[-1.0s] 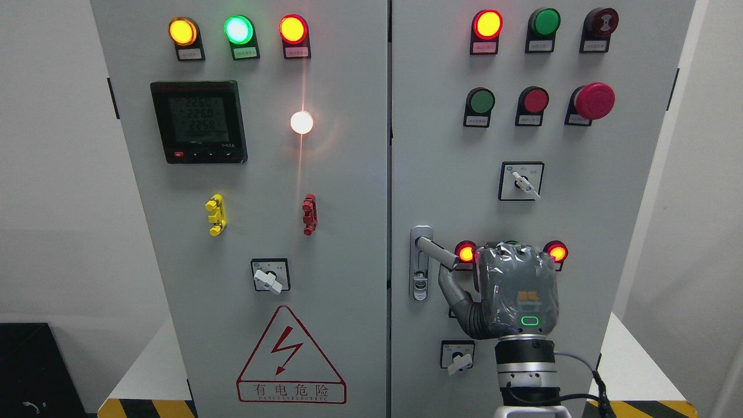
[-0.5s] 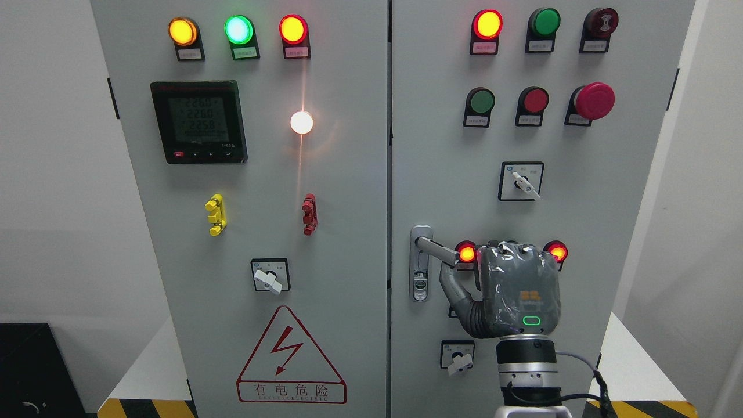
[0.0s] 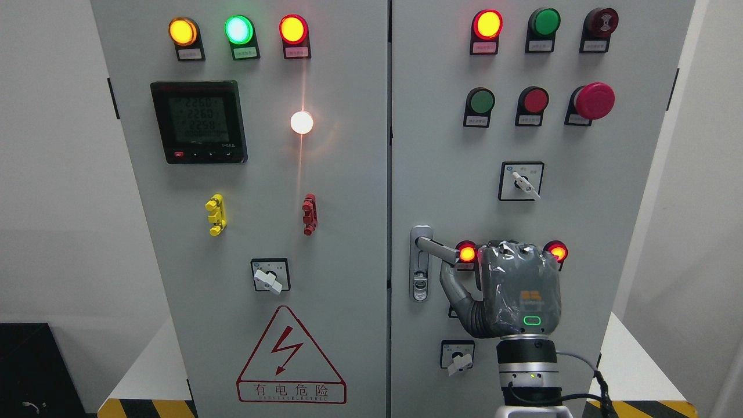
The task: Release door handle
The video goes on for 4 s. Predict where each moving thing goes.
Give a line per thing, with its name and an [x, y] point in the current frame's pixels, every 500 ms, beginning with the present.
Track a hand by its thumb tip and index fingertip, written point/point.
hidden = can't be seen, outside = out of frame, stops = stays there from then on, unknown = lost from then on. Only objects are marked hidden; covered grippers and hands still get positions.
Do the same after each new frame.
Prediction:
gray robot hand: [447, 262]/[472, 255] [447, 261]/[472, 254] [446, 261]/[472, 254] [446, 260]/[474, 254] [449, 263]/[479, 258] [451, 274]/[484, 266] [451, 296]/[483, 285] [448, 338]/[475, 323] [465, 357]/[486, 308]

